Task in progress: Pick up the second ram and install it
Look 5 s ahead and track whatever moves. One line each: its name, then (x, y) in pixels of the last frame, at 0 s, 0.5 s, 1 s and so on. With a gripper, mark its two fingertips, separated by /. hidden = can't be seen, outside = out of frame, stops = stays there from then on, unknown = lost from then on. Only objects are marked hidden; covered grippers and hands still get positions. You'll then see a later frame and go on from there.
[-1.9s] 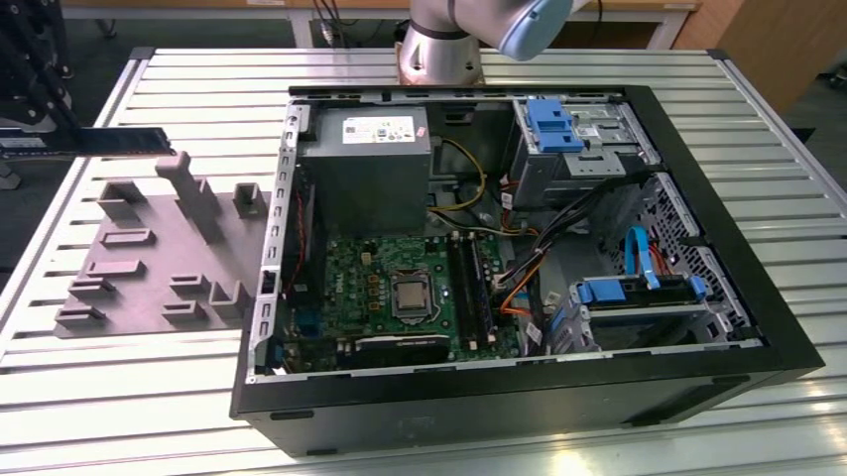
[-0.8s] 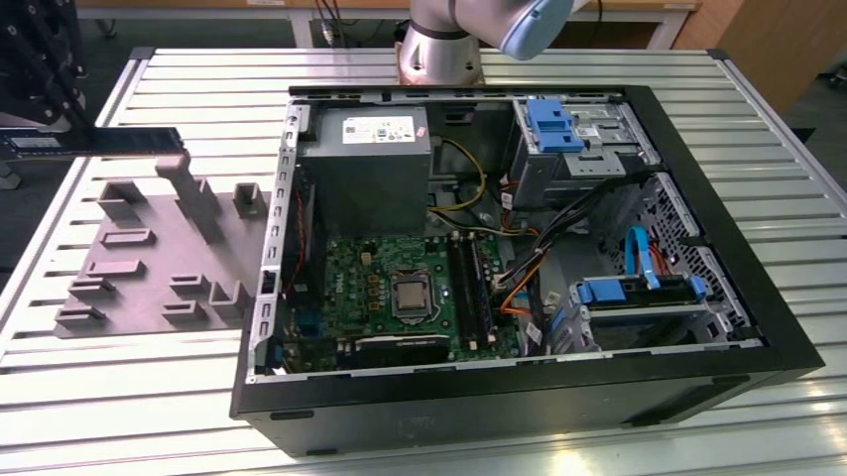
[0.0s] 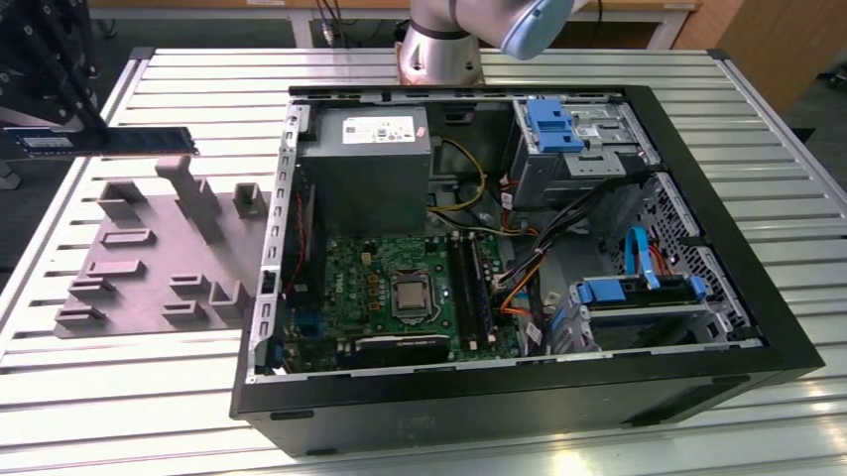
blue RAM stick: (102, 141) (111, 141) (118, 140) (126, 140) (135, 140) (144, 140) (151, 140) (161, 139) (174, 139) (184, 139) (194, 139)
gripper: (93, 160)/(91, 164) (100, 160)/(98, 163) (107, 159)/(105, 163) (115, 159)/(113, 163) (124, 159)/(122, 162) (133, 158)/(131, 162) (141, 158)/(139, 161) (150, 157)/(148, 161) (161, 157)/(159, 160) (171, 156)/(170, 160) (181, 156)/(180, 159)

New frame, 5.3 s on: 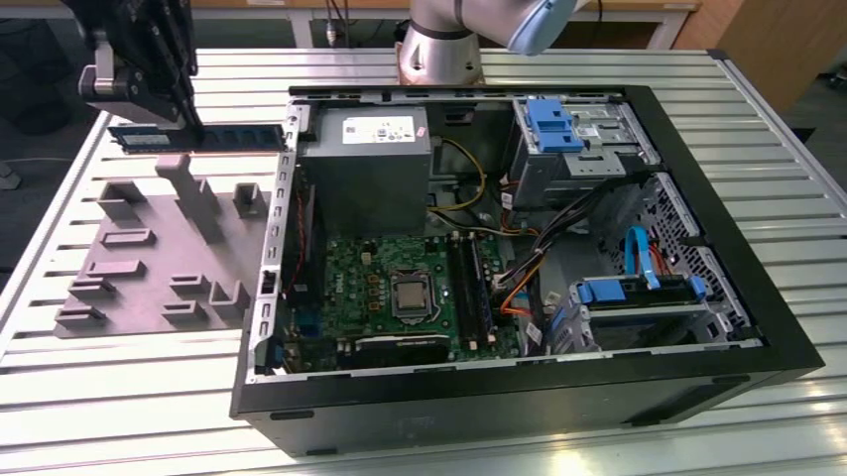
blue RAM stick: (200, 139) (211, 138) (222, 137) (236, 137) (250, 137) (263, 136) (277, 136) (295, 136) (307, 136) (322, 135) (337, 135)
gripper: (188, 156)/(186, 159) (199, 155)/(198, 158) (212, 154)/(211, 158) (224, 154)/(223, 157) (237, 153)/(236, 157) (250, 153)/(250, 156) (267, 152)/(266, 155) (282, 151)/(281, 154) (296, 151)/(296, 154) (311, 150)/(311, 153) (325, 149)/(325, 152)

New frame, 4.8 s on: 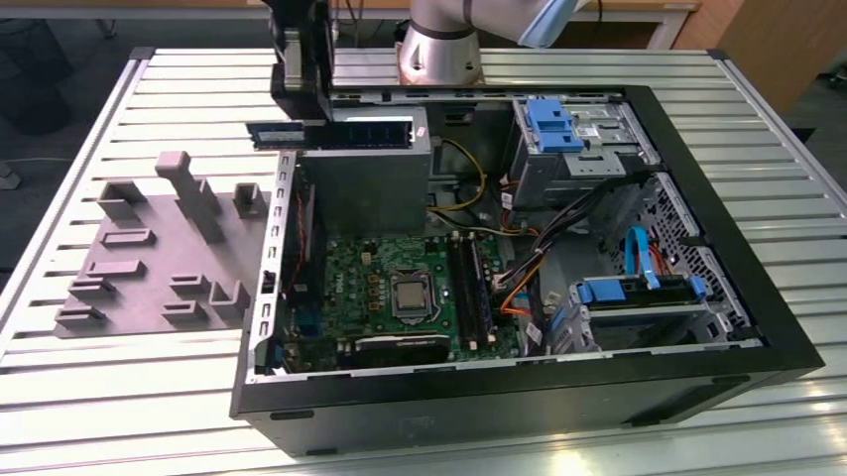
blue RAM stick: (331, 135) (346, 135) (361, 135) (376, 135) (386, 134) (402, 134) (418, 133) (433, 132) (446, 132) (461, 132) (461, 132)
gripper: (320, 149)/(319, 153) (334, 149)/(334, 152) (349, 148)/(349, 151) (363, 147)/(363, 150) (378, 147)/(378, 150) (391, 146)/(391, 149) (405, 145)/(405, 148) (420, 144)/(420, 148) (433, 144)/(434, 147) (447, 143)/(447, 146) (449, 143)/(449, 146)

